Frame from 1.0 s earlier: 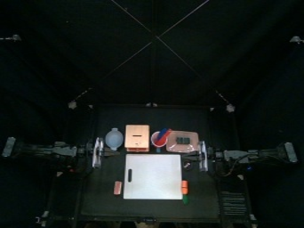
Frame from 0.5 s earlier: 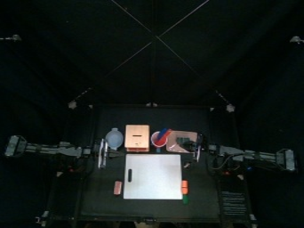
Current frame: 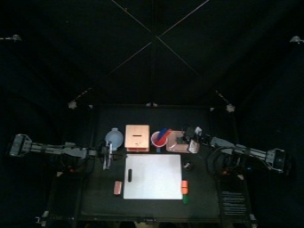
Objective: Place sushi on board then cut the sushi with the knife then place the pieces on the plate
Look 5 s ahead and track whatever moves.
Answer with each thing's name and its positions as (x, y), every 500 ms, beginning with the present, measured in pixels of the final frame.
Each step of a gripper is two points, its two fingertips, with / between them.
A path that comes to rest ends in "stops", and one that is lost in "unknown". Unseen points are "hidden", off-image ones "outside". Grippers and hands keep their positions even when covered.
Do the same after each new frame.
dark green sushi roll: (183, 141) (183, 141) (183, 141) (183, 141) (183, 141) (183, 141) (183, 142) (181, 148) (175, 157) (167, 162) (161, 167)
right gripper: (179, 137)/(176, 147) (181, 137)/(179, 147) (181, 137)/(179, 146) (182, 137)/(180, 145) (183, 137)/(181, 145) (183, 138)/(182, 145) (184, 139)/(183, 144) (183, 146)/(180, 151) (177, 154)/(174, 159) (169, 160)/(165, 164) (163, 165)/(158, 168)

